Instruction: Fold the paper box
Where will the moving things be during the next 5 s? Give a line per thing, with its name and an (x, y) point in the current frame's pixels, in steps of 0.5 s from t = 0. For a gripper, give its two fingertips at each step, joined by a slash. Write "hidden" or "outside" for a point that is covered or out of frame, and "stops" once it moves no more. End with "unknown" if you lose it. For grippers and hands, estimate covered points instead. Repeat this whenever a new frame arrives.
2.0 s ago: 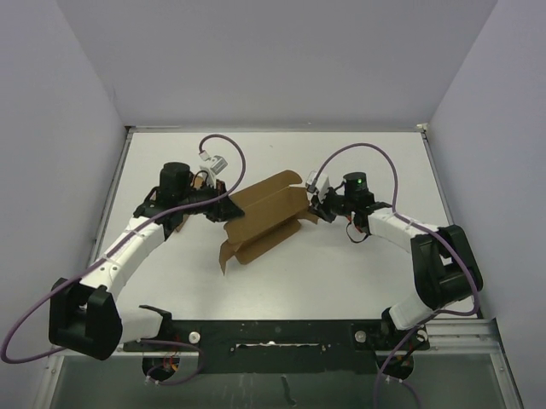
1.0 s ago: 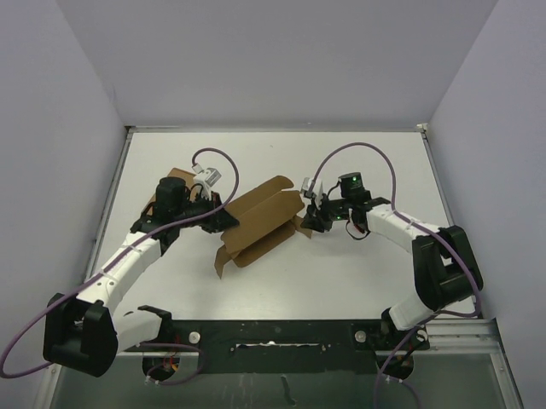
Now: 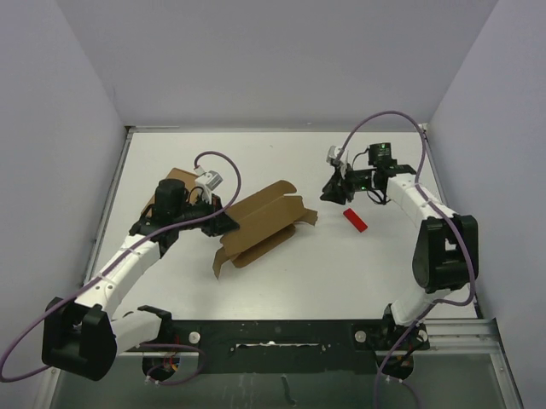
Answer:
brown cardboard box with flaps: (260, 226) (258, 226) (256, 226) (253, 223) (249, 221) (245, 219) (243, 217) (242, 217) (255, 223) (286, 252) (301, 245)
robot's left gripper: (238, 225)/(239, 225) (236, 225)/(237, 225) (236, 225)/(237, 225) (235, 225)/(236, 226) (229, 222)/(230, 222) (222, 219)/(223, 219) (222, 218)/(223, 219) (221, 218)/(221, 218) (222, 210)/(223, 210) (232, 224)/(241, 221) (226, 233)/(238, 228)
robot's right gripper: (320, 198)/(321, 191) (304, 217)/(304, 213) (295, 228)/(294, 219) (291, 227)/(291, 215) (284, 220)/(284, 211) (281, 219)/(281, 208) (274, 219)/(274, 207) (269, 209)/(269, 207) (281, 204)/(281, 202) (317, 234)/(317, 232) (334, 229)/(335, 226)

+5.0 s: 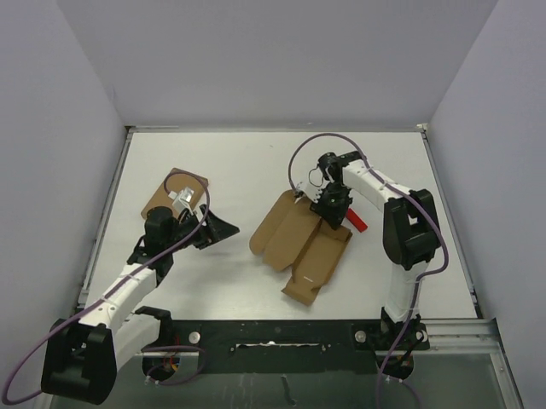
brown cardboard box with flaps: (302, 244) (304, 244) (305, 245) (305, 245) (305, 243) (305, 241) (302, 241) (299, 237) (294, 237) (290, 235) (288, 230)
robot's left gripper: (226, 234)/(238, 228) (229, 239)/(241, 234) (241, 248)/(255, 244) (242, 250)/(258, 241) (243, 255)/(259, 243) (247, 255)/(261, 240) (266, 238)/(267, 236) (268, 221)/(269, 221) (261, 219)/(262, 219) (257, 215)/(259, 215) (266, 208)/(267, 209)
robot's right gripper: (334, 229)/(335, 225) (335, 234)/(337, 229) (338, 229)/(339, 227) (334, 229)/(338, 223) (339, 226)/(340, 224) (338, 225)/(339, 224) (333, 227)/(335, 225) (328, 227)/(336, 216) (341, 249)/(341, 247) (333, 241)/(332, 217) (321, 207)/(330, 188)

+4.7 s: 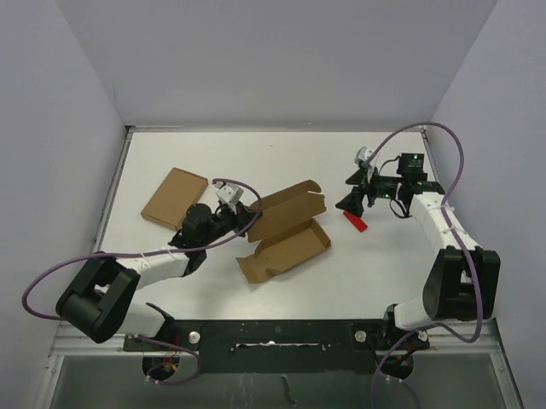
brown cardboard box with flaps: (288, 232) (289, 229) (288, 227) (287, 225) (287, 223) (287, 223) (287, 223) (286, 221) stops
robot's left gripper: (260, 211)/(261, 212) (268, 208)/(269, 209) (268, 208)/(269, 209) (261, 203)/(267, 209) (224, 231)/(238, 230) (238, 240)/(241, 239) (250, 231)/(251, 231) (261, 231)/(262, 231) (261, 230)/(263, 230) (265, 219)/(266, 219) (264, 221)/(266, 221)
robot's right gripper: (335, 205)/(344, 183) (320, 207)/(327, 191) (319, 205)/(319, 202) (321, 203)/(322, 201) (321, 203)/(322, 202) (321, 204)/(321, 203) stops

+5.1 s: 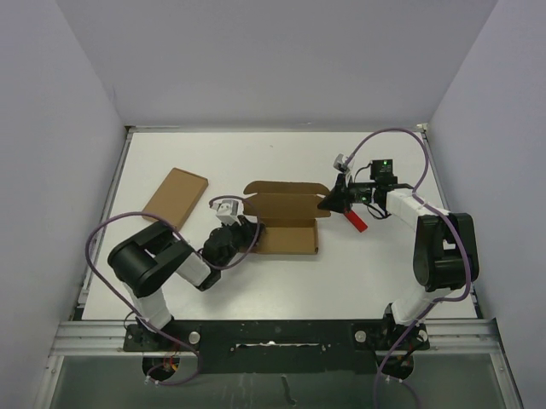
robot's left gripper: (261, 223)/(263, 223) (250, 230)/(256, 231) (242, 257)/(244, 257) (242, 256)/(244, 256) (257, 239)/(259, 239) (269, 241)/(270, 242) (253, 228)/(260, 230) (239, 256)/(256, 257) (249, 251)/(265, 253) (256, 247)/(270, 254) (261, 249)/(269, 255)

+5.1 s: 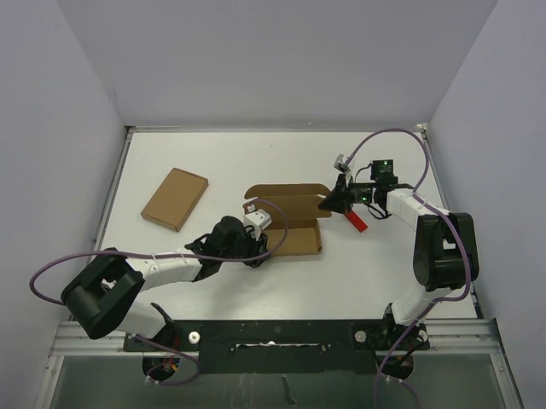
robot's left gripper: (263, 249)/(270, 255) (266, 248)/(271, 253) (262, 245)/(272, 255) (218, 235)/(238, 235) (230, 246)/(233, 245) (239, 240)/(240, 240) (249, 236)/(250, 236) (251, 232)/(255, 233) (246, 233)/(255, 233) (247, 233)/(257, 230) (251, 232)/(258, 228)

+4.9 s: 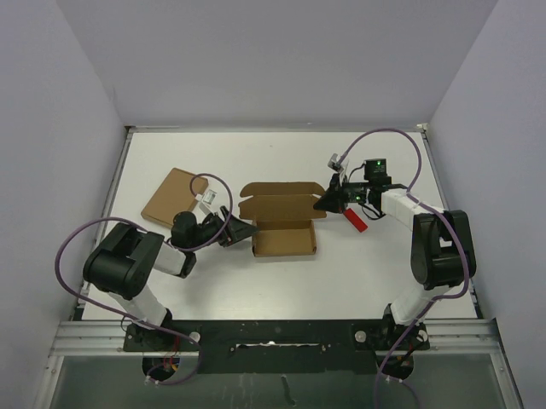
brown cardboard box with flaps: (283, 219) (283, 219) (283, 220) (283, 220) (282, 219) (281, 220) (281, 221) (281, 221) (279, 222) (271, 227) (270, 226)
robot's left gripper: (251, 232)/(258, 228) (252, 234)/(256, 230) (253, 241)/(260, 238) (251, 240)/(261, 239) (247, 241)/(256, 242) (249, 241)/(251, 241) (244, 239)/(257, 242) (241, 235)/(263, 240) (211, 220)/(232, 221) (231, 206)/(243, 213) (230, 205)/(244, 214)
robot's right gripper: (314, 206)/(314, 205) (314, 206)/(314, 205) (313, 206)/(314, 205) (313, 207)/(313, 206) (313, 207)/(313, 206) (312, 209)/(312, 207) (312, 209)/(312, 208) (311, 209)/(312, 208) (311, 211)/(311, 209) (301, 210)/(302, 208) (300, 216)/(302, 206)

